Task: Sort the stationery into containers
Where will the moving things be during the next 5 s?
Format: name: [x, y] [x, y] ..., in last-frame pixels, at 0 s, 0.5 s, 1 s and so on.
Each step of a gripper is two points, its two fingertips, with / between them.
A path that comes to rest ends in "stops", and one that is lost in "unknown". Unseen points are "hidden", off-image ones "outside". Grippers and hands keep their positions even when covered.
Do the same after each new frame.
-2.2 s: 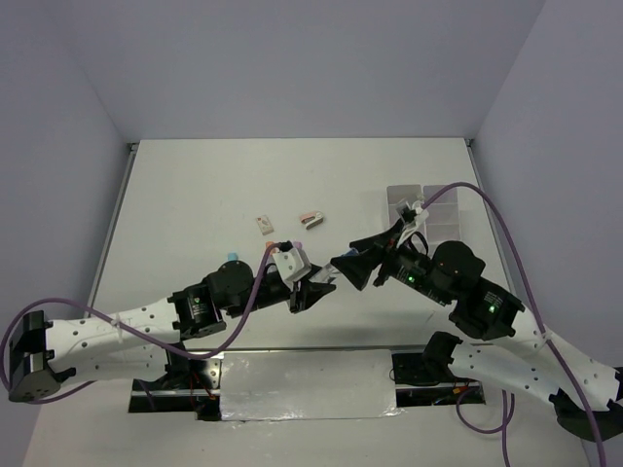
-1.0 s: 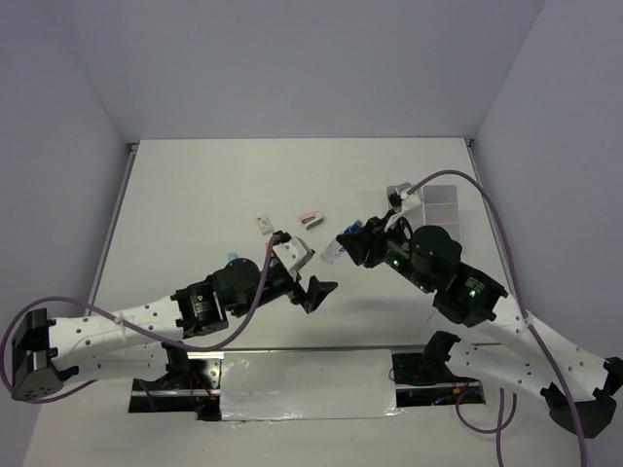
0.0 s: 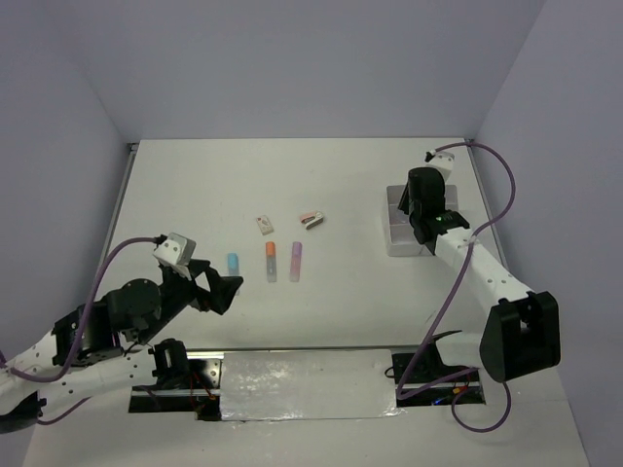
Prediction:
orange highlighter: [271, 262] [271, 262] [271, 262] [271, 262] [271, 262] [271, 264] [273, 272] [274, 273] [277, 270] [391, 221] hidden
robot's left gripper: [211, 262]/[243, 277] [213, 263]/[247, 275] [214, 267]/[250, 266] [242, 255]/[275, 251] [257, 263]/[280, 260] [267, 262]/[274, 261] [270, 276]/[278, 277] [270, 274]/[277, 276] [272, 273]/[281, 276] [234, 269]/[267, 272] [226, 283]/[258, 289]
robot's right gripper: [410, 196]/[420, 199] [402, 196]/[419, 201] [400, 189]/[423, 195] [349, 237]/[371, 234] [346, 246]/[366, 243] [346, 252]/[366, 247] [317, 252]/[333, 250] [274, 263]/[291, 261] [270, 264]/[274, 263] [406, 195]/[411, 197] [466, 200]/[470, 204]

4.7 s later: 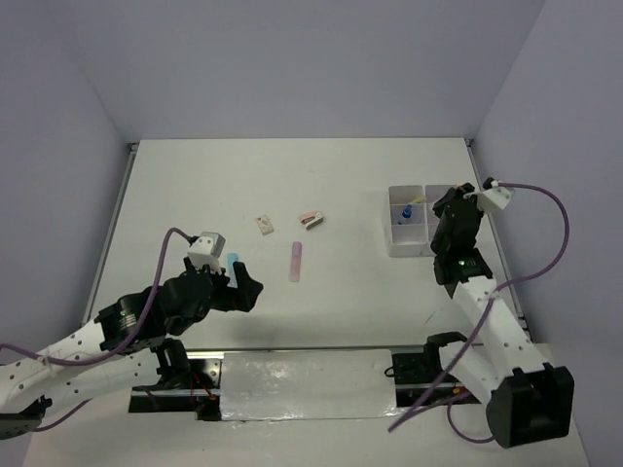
orange highlighter: [458, 192] hidden hidden [433, 218] hidden [431, 218] [431, 218] [431, 218] hidden [431, 218] [431, 218]
blue highlighter: [234, 273] [234, 273] [234, 273] hidden hidden hidden [281, 272] [301, 261] [387, 214] hidden hidden
robot's left gripper: [230, 279]/[262, 284] [224, 283]/[257, 289] [201, 287]/[234, 279] [204, 280]/[236, 268] [233, 277]/[241, 275] [253, 288]/[261, 288] [273, 287]/[280, 289] [270, 279]/[292, 290] [256, 286]/[284, 296] [257, 293]/[284, 303] [261, 291]/[289, 301]
robot's right gripper: [453, 190]/[457, 194] [464, 198]/[467, 202] [443, 195]/[465, 216] [418, 177]/[445, 195] [357, 226]/[385, 230] [310, 256]/[333, 252] [274, 260]/[298, 258] [276, 265]/[281, 265] [417, 196]/[422, 199] [461, 197]/[466, 201] [452, 192]/[472, 209]

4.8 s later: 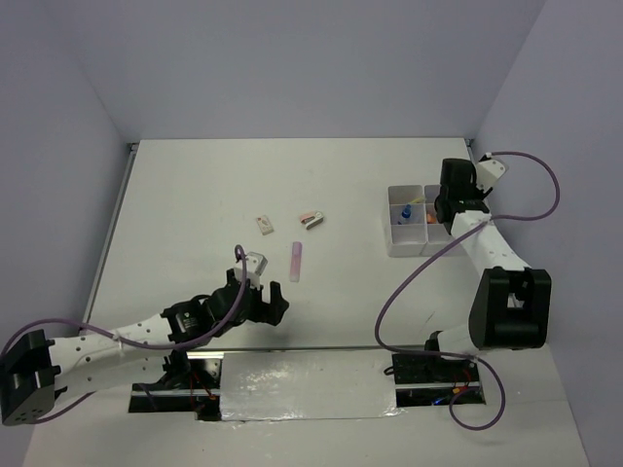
pink-purple highlighter: [296, 262] [296, 262] hidden hidden [313, 281] [314, 276] hidden hidden [435, 213] hidden [435, 213]
robot's left gripper: [259, 293]/[287, 302] [270, 275]/[301, 279] [283, 263]/[302, 264] [291, 278]/[299, 279] [310, 278]/[317, 281] [309, 270]/[323, 277] [276, 275]/[308, 284] [266, 287]/[296, 297] [256, 280]/[288, 285] [249, 239]/[280, 233] [254, 233]/[279, 228]
robot's right gripper: [457, 195]/[468, 204] [436, 183]/[464, 203] [401, 205]/[431, 218] [366, 223]/[393, 230] [320, 246]/[341, 247] [311, 261]/[315, 261] [433, 193]/[439, 196] [463, 197]/[467, 201] [451, 186]/[473, 206] [399, 196]/[427, 209] [378, 225]/[406, 230]

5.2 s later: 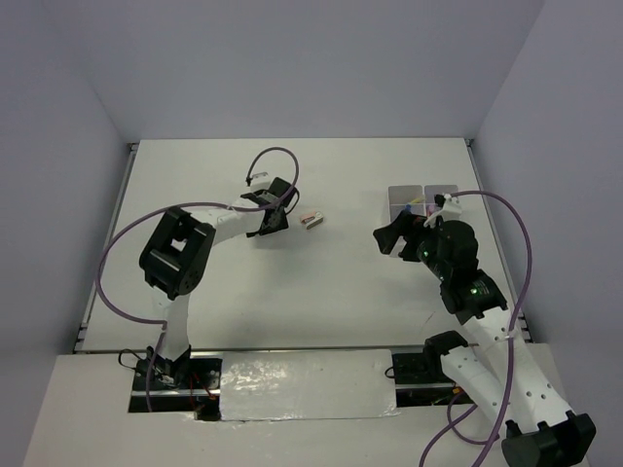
small white eraser: hidden hidden [293, 259] [320, 273] [326, 288] [327, 289] [328, 286] hidden hidden [406, 237] [406, 237]
robot's left gripper: [252, 231]/[274, 225] [258, 231]/[268, 229] [285, 256]/[294, 261] [321, 272]/[326, 282] [323, 284]/[327, 295] [323, 283]/[326, 295] [307, 255]/[327, 285] [282, 256]/[308, 279] [272, 260]/[301, 279] [265, 247]/[296, 258] [275, 225]/[303, 238]
robot's right gripper: [376, 231]/[403, 235] [369, 235]/[395, 236] [349, 251]/[368, 251] [325, 274]/[339, 271] [326, 282]/[329, 281] [328, 283]/[328, 283] [347, 255]/[348, 255] [409, 225]/[412, 225] [412, 226]/[414, 227] [398, 228]/[418, 231] [386, 215]/[417, 217]

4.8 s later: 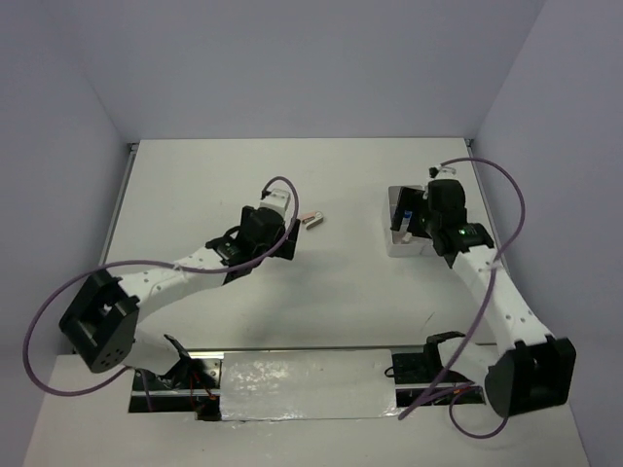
small pink stapler: [311, 220] hidden hidden [309, 223] [329, 259] [332, 264] [343, 258] [410, 229] [440, 229] [449, 230] [447, 233]
robot's left gripper: [261, 233]/[291, 241] [300, 212]/[322, 231] [299, 206]/[317, 224] [304, 220]/[311, 226] [324, 256]/[330, 266] [329, 262]/[336, 272] [322, 255]/[336, 275] [271, 239]/[306, 248] [228, 265]/[264, 273] [226, 269]/[262, 278] [221, 269]/[257, 278]
robot's right gripper: [394, 219]/[425, 224] [372, 235]/[399, 231] [365, 246]/[388, 237] [366, 244]/[389, 234] [358, 241]/[376, 241] [334, 258]/[349, 259] [329, 261]/[335, 261] [428, 219]/[435, 225] [457, 225]/[462, 234] stops

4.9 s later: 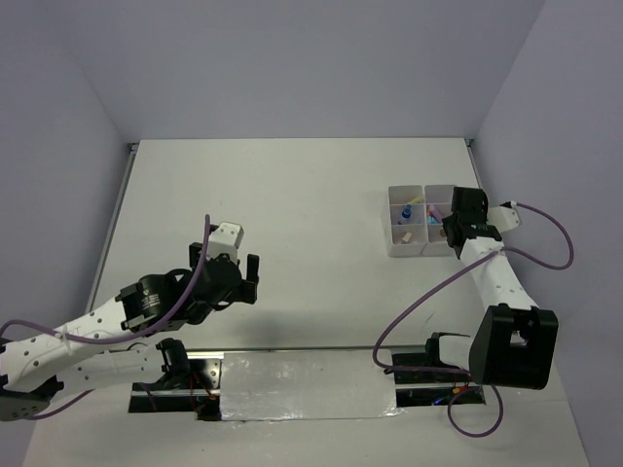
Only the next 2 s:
robot's left gripper: [221, 269]/[257, 277] [221, 269]/[257, 278] [221, 269]/[257, 278] [186, 236]/[224, 230] [136, 234]/[176, 221]
robot's right gripper: [454, 225]/[457, 234] [451, 226]/[455, 235] [448, 218]/[457, 239] [429, 190]/[459, 204] [448, 237]/[488, 238]

